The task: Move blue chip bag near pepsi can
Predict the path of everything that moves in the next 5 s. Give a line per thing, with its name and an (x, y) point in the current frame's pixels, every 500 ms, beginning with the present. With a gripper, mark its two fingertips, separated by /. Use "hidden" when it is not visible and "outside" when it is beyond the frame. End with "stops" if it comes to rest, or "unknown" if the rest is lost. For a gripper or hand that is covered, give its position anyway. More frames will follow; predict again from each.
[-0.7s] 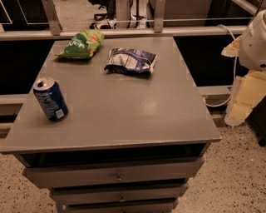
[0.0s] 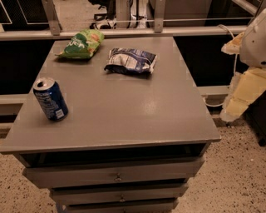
robot gripper with yellow fingers: (224, 119)/(222, 50) (206, 108)/(213, 46) (188, 97)/(205, 42) (177, 89)/(202, 40) (173, 89)/(201, 40) (161, 85)/(188, 43) (152, 83)/(176, 43) (144, 80)/(166, 42) (140, 78)/(160, 42) (138, 76)/(156, 45) (140, 72)/(152, 51)

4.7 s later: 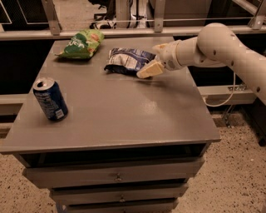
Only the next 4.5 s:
blue chip bag: (131, 62) (130, 62) (128, 62) (125, 64) (117, 67) (107, 74) (99, 80) (97, 86) (96, 90) (98, 97)
robot gripper with yellow fingers: (138, 75)/(154, 48) (140, 71)/(151, 52) (142, 66)/(148, 56) (141, 63)/(143, 59) (133, 63)/(135, 59) (122, 68)/(124, 63) (115, 74)/(117, 69) (112, 80)/(115, 75) (113, 84)/(115, 79) (113, 93)/(119, 80)

